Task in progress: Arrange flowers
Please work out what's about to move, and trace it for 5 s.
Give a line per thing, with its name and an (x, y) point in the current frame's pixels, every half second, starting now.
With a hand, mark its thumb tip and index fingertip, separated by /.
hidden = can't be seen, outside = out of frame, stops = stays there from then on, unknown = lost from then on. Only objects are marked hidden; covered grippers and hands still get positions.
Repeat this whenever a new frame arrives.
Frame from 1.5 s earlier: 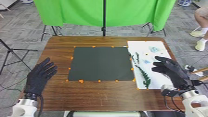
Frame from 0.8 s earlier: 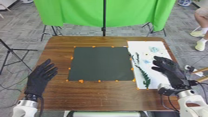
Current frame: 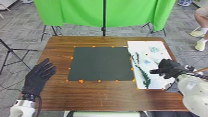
right robot hand: (164, 77)/(150, 72) (160, 78)/(147, 74) (156, 79)/(144, 77) (155, 79)/(145, 77) (154, 79)/(144, 80) (151, 81)/(141, 80) (147, 83)/(141, 82) (149, 85)/(143, 80) (151, 83)/(144, 77) (148, 82)/(138, 80) (147, 85)/(142, 84)

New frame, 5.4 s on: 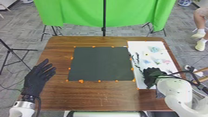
right robot hand: (148, 87)/(145, 83) (150, 87)/(145, 83) (155, 80)/(150, 73) (156, 81)/(142, 78) (153, 84)/(144, 82) (150, 86)/(144, 84) (145, 88)/(142, 84) (150, 84)/(144, 77) (153, 80)/(141, 76) (153, 83)/(142, 81) (146, 86)/(139, 85)

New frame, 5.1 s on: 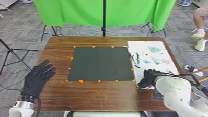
green fern sprig: (144, 80) (143, 80) (145, 77) (154, 66) (139, 60) (114, 64) (93, 69) (87, 71) (85, 72) stops
left robot hand: (35, 67)/(48, 60) (35, 66)/(48, 59) (35, 66)/(48, 59) (34, 66)/(47, 60) (32, 68)/(44, 61) (30, 71)/(43, 64) (31, 73)/(44, 66) (35, 70)/(48, 63) (39, 68)/(52, 62) (42, 65)/(54, 59) (43, 64)/(55, 59)
right robot hand: (144, 86)/(138, 85) (140, 87)/(136, 84) (145, 86)/(141, 81) (153, 76)/(148, 69) (140, 69)/(134, 62) (116, 72)/(110, 66) (95, 75)/(88, 70) (89, 79)/(83, 73) (86, 80)/(81, 75) (85, 79)/(80, 75) (84, 81)/(80, 77)

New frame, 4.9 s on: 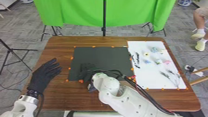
left robot hand: (43, 64)/(56, 59) (43, 65)/(55, 59) (42, 66)/(55, 60) (41, 67)/(54, 61) (39, 68)/(52, 62) (37, 70)/(50, 63) (35, 71)/(48, 64) (34, 71)/(47, 65) stops
right robot hand: (84, 81)/(80, 77) (85, 82)/(80, 77) (85, 81)/(80, 77) (89, 80)/(82, 77) (101, 73)/(92, 68) (114, 65)/(101, 60) (144, 62)/(129, 55) (182, 69)/(166, 61) (184, 81)/(171, 74) (184, 84)/(173, 78) (182, 85)/(173, 80)

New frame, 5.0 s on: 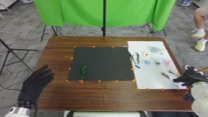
branched sprig with small buds: (172, 78) (172, 79) (168, 74) (147, 59) (107, 66) (99, 70) (98, 71) stops
left robot hand: (34, 72)/(47, 65) (34, 72)/(47, 65) (34, 72)/(47, 66) (35, 72)/(48, 66) (37, 72)/(50, 66) stops
right robot hand: (182, 85)/(173, 80) (179, 85)/(173, 82) (176, 81)/(170, 76) (156, 67)/(148, 60) (116, 71)/(111, 67) (108, 75)/(104, 71) (105, 75)/(97, 69) (106, 75)/(97, 68) (105, 78)/(99, 72) (104, 78)/(99, 73) (111, 70)/(101, 65)

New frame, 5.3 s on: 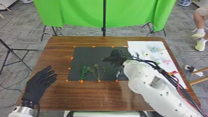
thin dark green sprig: (132, 58) (132, 58) (132, 58) (132, 58) (131, 58) (131, 58) (132, 60) (132, 61) (132, 62) stops
right robot hand: (114, 65)/(102, 60) (134, 62)/(125, 58) (136, 63)/(131, 60) (135, 63)/(131, 60) (135, 64)/(132, 60) (135, 64)/(132, 61) (134, 66)/(130, 61) (136, 64)/(130, 58) (137, 66)/(129, 63) (135, 68)/(129, 66) (133, 69)/(131, 66)

